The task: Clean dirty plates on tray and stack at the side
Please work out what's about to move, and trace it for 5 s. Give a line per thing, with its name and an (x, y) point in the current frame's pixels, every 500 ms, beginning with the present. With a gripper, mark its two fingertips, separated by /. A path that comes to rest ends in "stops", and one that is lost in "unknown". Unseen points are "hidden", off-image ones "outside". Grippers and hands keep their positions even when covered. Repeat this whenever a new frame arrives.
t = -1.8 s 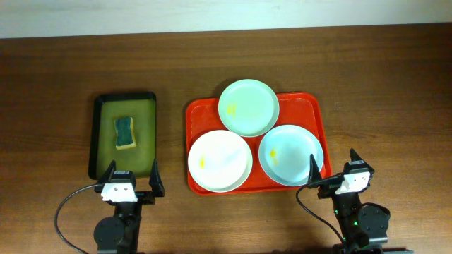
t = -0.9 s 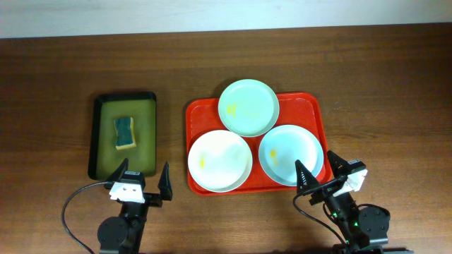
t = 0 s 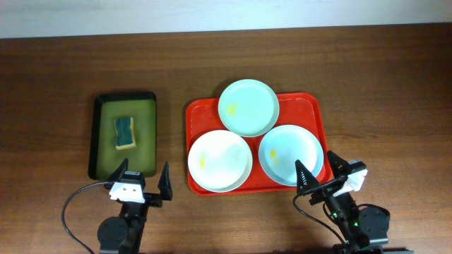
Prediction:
robot's left gripper: (129, 159)/(166, 162) (153, 152)/(188, 176) (143, 148)/(180, 162) (118, 125)/(157, 123) (109, 134)/(141, 124) (113, 132)/(144, 123) (120, 136)/(140, 132) (129, 134)/(129, 134) (125, 128)/(125, 128) (125, 127)/(125, 127) (126, 122)/(126, 122)
robot's right gripper: (298, 161)/(327, 152) (298, 161)/(327, 152) (298, 161)/(327, 152) (298, 161)/(327, 152) (298, 161)/(327, 152) (298, 161)/(327, 152) (298, 161)/(327, 152) (298, 161)/(327, 152) (298, 161)/(327, 152) (298, 161)/(327, 152) (295, 166)/(320, 147)

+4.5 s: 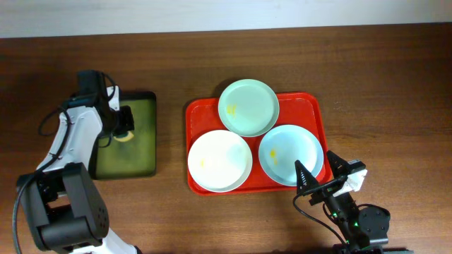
green and yellow sponge: (123, 127) (126, 127) (130, 128) (133, 128) (137, 128) (138, 128) (138, 128) (172, 134) (200, 148) (218, 159) hidden
robot's left gripper: (125, 127)/(125, 127) (126, 122)/(126, 122) (127, 124)/(127, 124) (137, 129)/(137, 129) (141, 129)/(141, 129) (141, 128)/(141, 128) (141, 128)/(141, 128) (169, 130)/(169, 130) (222, 163)/(222, 163) (217, 155)/(217, 155) (210, 153)/(221, 152)
robot's right gripper: (298, 161)/(327, 152) (295, 166)/(320, 147) (309, 153)/(345, 142) (269, 133)/(299, 131) (250, 139)/(263, 137) (243, 144)/(255, 141) (242, 149)/(251, 147) (245, 148)/(246, 148) stops

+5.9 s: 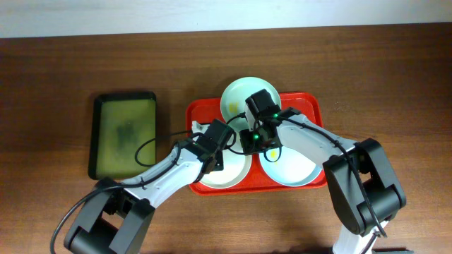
green and yellow sponge: hidden hidden hidden hidden (220, 156) (229, 145) (224, 151) (221, 156) hidden (222, 150) hidden
robot's left gripper: (205, 159)/(205, 159) (226, 145)/(226, 145) (198, 157)/(198, 157) (230, 151)/(230, 151) (199, 160)/(199, 160) (228, 144)/(228, 144) (206, 149)/(206, 149) (224, 158)/(224, 158) (209, 163)/(209, 163) (218, 148)/(218, 148) (188, 149)/(188, 149)

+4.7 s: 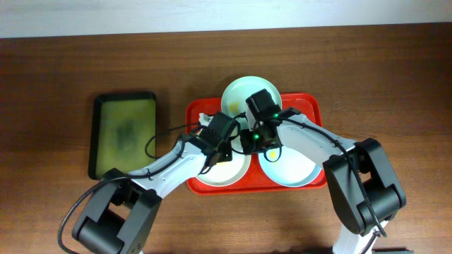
green and yellow sponge: (222, 150) hidden hidden (140, 137) (132, 139) (132, 139) (132, 139) (132, 139) (132, 137) (131, 129) (134, 124)
white plate: (219, 156) (218, 155) (227, 149) (232, 135) (229, 125) (224, 128) (282, 83) (354, 71) (365, 83) (363, 91) (363, 91)
robot's left gripper: (217, 149)/(217, 149) (181, 137)/(181, 137) (166, 131)/(166, 131) (129, 137)/(129, 137) (127, 138)/(127, 138) (127, 138)/(127, 138) (127, 138)/(127, 138) (127, 138)/(127, 138) (127, 137)/(127, 137) (122, 122)/(122, 122) (129, 121)/(129, 121)
robot's right gripper: (247, 148)/(247, 148) (246, 148)/(246, 148) (256, 139)/(256, 139) (254, 111)/(254, 111) (234, 102)/(234, 102) (236, 100)/(236, 100) (308, 80)/(308, 80) (389, 88)/(390, 88) (388, 108)/(389, 110) (366, 85)/(385, 101) (268, 85)/(301, 88)

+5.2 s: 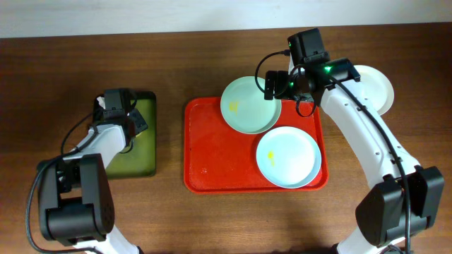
green and yellow sponge: (136, 126) (133, 126) (129, 126) (129, 127) (129, 127) (128, 129) (128, 130) (146, 128) (189, 123) (232, 130) (219, 129)
pale green plate: (251, 105) (251, 105) (251, 105) (250, 106) (244, 110) (223, 126) (222, 139) (222, 147) stops
robot's left gripper: (131, 126)/(131, 126) (126, 124)/(126, 124) (123, 124)/(123, 124) (123, 125)/(123, 125) (123, 126)/(123, 126) (121, 128)/(121, 128) (122, 130)/(122, 130) (123, 129)/(123, 129) (190, 123)/(190, 123) (230, 132)/(230, 132) (218, 127)/(218, 127)
robot's right gripper: (267, 89)/(301, 92) (265, 94)/(294, 97) (274, 107)/(288, 109) (277, 106)/(283, 107) (273, 110)/(273, 110) (249, 127)/(250, 127) (251, 143)/(252, 143) stops

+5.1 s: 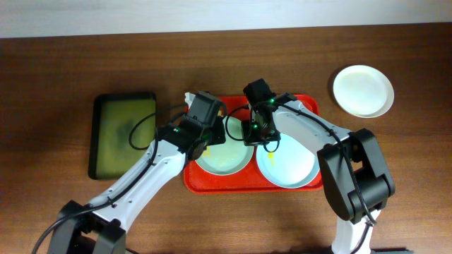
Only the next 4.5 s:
green and yellow sponge: (216, 128) (220, 146) (217, 144) (217, 146) (217, 142) (206, 135) (189, 129) (172, 123) (152, 126) (144, 129)
pale green plate: (223, 146) (223, 146) (224, 146) (224, 145) (223, 145) (228, 138) (237, 129) (246, 120) (233, 102) (227, 105)
robot's left gripper: (214, 128)/(214, 128) (221, 145)/(221, 145) (202, 147)/(202, 147) (227, 144)/(227, 144) (200, 141)/(200, 141) (223, 149)/(223, 149) (193, 139)/(193, 139) (177, 123)/(177, 123) (148, 126)/(148, 126) (141, 130)/(141, 130)
robot's right gripper: (252, 141)/(252, 141) (252, 141)/(252, 141) (252, 141)/(252, 141) (253, 141)/(253, 141) (252, 141)/(252, 141) (252, 141)/(252, 141) (255, 128)/(255, 128) (276, 106)/(276, 106) (247, 86)/(247, 86) (225, 96)/(225, 96)

